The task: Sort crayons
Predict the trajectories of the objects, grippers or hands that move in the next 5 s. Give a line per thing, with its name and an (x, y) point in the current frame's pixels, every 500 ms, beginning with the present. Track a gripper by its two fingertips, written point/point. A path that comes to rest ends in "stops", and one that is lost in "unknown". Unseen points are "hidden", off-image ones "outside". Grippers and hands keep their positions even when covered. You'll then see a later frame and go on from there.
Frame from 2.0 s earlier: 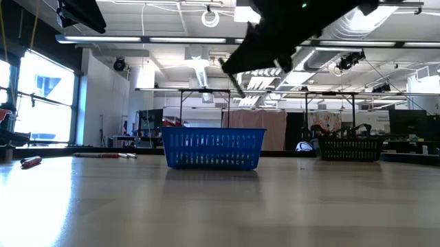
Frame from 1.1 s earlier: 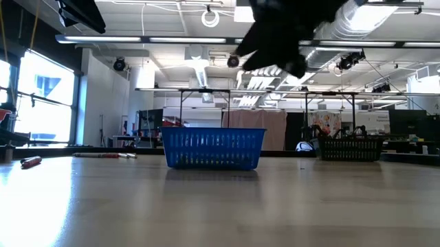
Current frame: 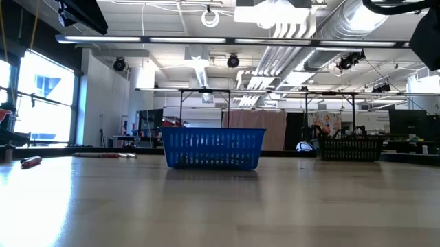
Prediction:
red crayon: hidden hidden hidden hidden hidden (371, 103) (339, 100) (332, 104) hidden hidden hidden
robot's left gripper: (107, 33)/(107, 30) (107, 33)/(107, 30) (107, 33)/(107, 30) (106, 33)/(107, 30) (106, 33)/(107, 30) (107, 34)/(107, 30) (107, 34)/(107, 31) (114, 35)/(114, 34) (129, 20)/(130, 20) (133, 15)/(135, 14) (133, 19)/(134, 18)
robot's right gripper: outside outside outside outside outside (348, 96)/(348, 96) (334, 98)/(335, 98) (319, 92)/(320, 92) (331, 118)/(334, 116) (376, 123)/(381, 123) (396, 126)/(399, 125)

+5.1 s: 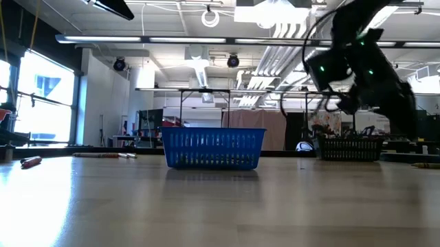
yellow crayon: (429, 165) (429, 165) (428, 165) (427, 165) (426, 165) (426, 165) (426, 165) (426, 165) (426, 165) (426, 165) (404, 156)
robot's right gripper: (415, 136)/(418, 135) outside (427, 164)/(429, 163) (418, 165)/(421, 162) (410, 165)/(413, 164) (400, 165)/(403, 163) (401, 164)/(406, 163) (435, 157)/(439, 156) (429, 162)/(434, 161) (436, 169)/outside (423, 167)/(424, 167)

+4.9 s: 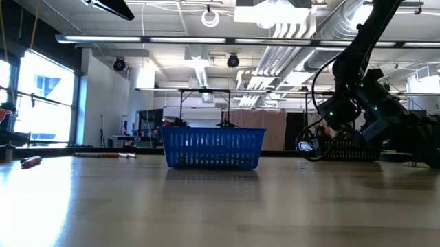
yellow crayon: (425, 165) (319, 122) (240, 93) (217, 88) hidden hidden hidden hidden hidden hidden hidden
robot's left gripper: (133, 19)/(134, 19) (133, 19)/(134, 19) (134, 19)/(135, 18) (132, 22)/(131, 22) (130, 24)/(130, 23) (136, 17)/(137, 15) (139, 12)/(141, 10) (140, 13)/(141, 10) (145, 21)/(147, 19) (150, 37)/(152, 35) (147, 34)/(148, 31)
robot's right gripper: (436, 168)/(437, 168) (334, 142)/(334, 142) (232, 79)/(232, 80) (205, 91)/(209, 96) (275, 7)/(278, 23) outside outside outside (315, 105)/(315, 105) (213, 77)/(213, 78) (207, 86)/(211, 91)

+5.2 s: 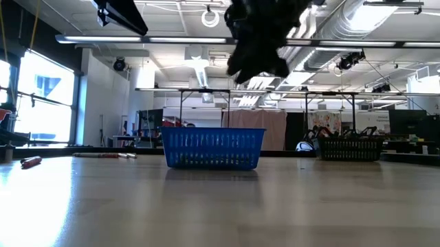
dark red crayon: hidden hidden hidden hidden hidden hidden hidden (333, 74) (331, 96) (353, 115) hidden
robot's right gripper: (230, 76)/(235, 83) (388, 57)/(386, 68) outside outside outside outside (354, 119)/(352, 118) (315, 75)/(315, 75) (321, 89)/(322, 89) (346, 108)/(349, 108) (331, 115)/(340, 119)

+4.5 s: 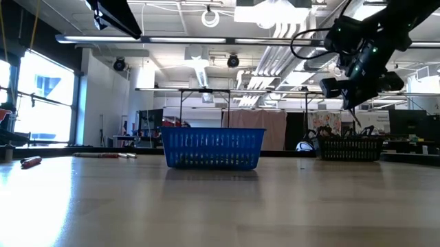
blue plastic basket: (213, 148) (213, 148) (213, 148) (213, 148) (213, 148) (213, 148) (213, 148) (210, 148) (204, 148) stops
dark gray crayon: hidden hidden hidden hidden hidden hidden hidden (374, 147) (274, 110) (211, 36) (199, 4)
robot's left gripper: (140, 38)/(141, 35) (140, 38)/(140, 35) (140, 38)/(140, 36) (140, 38)/(140, 36) (140, 38)/(140, 36) (139, 38)/(140, 36) (139, 38)/(140, 36) (139, 38)/(140, 36) (139, 38)/(140, 36) (151, 31)/(152, 28) (170, 9)/(171, 4)
robot's right gripper: (346, 108)/(349, 108) (331, 115)/(340, 119) (412, 125)/(422, 128) outside outside outside outside (390, 169)/(390, 169) (272, 118)/(273, 118) (209, 26)/(209, 26) outside

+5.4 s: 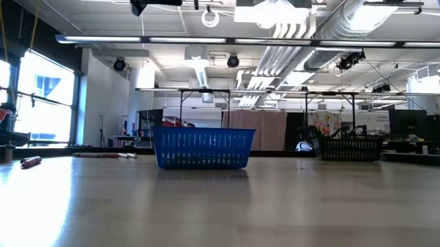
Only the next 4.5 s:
robot's left gripper: (182, 3)/outside (191, 0)/outside outside outside (161, 5)/(161, 5) outside outside outside (67, 115)/(72, 116) (78, 143)/(86, 142)
robot's right gripper: outside outside outside outside outside/(237, 2) (259, 2)/(262, 11) (280, 22)/(282, 30) (289, 17)/(290, 26) (279, 31)/(280, 38) (271, 63)/(274, 64)

